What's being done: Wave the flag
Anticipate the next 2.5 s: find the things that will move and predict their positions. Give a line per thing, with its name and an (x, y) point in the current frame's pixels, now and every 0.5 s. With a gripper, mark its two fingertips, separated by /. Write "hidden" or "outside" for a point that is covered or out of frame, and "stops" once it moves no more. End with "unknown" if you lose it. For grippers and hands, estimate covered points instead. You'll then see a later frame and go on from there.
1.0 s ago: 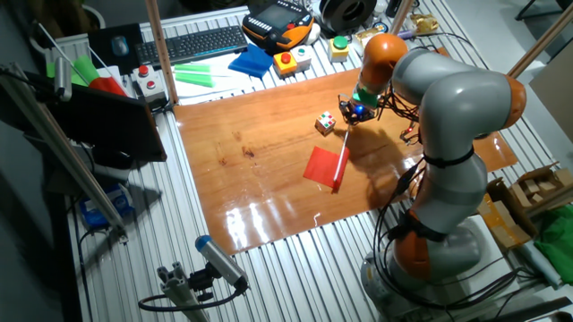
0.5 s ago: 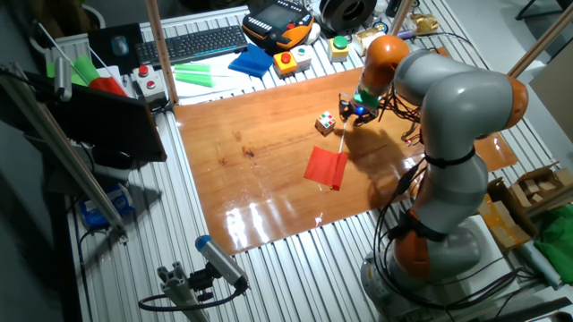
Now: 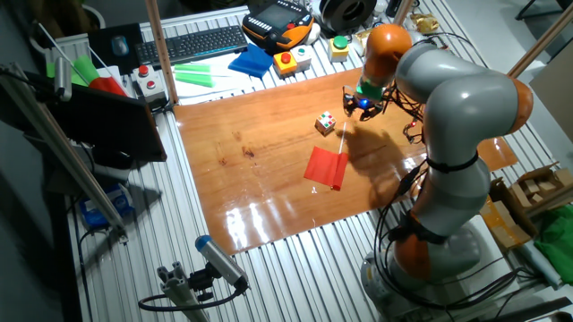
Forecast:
gripper: (347, 115)/(358, 119) (355, 113)/(357, 114) (363, 110)/(363, 110) (368, 101)/(368, 101) stops

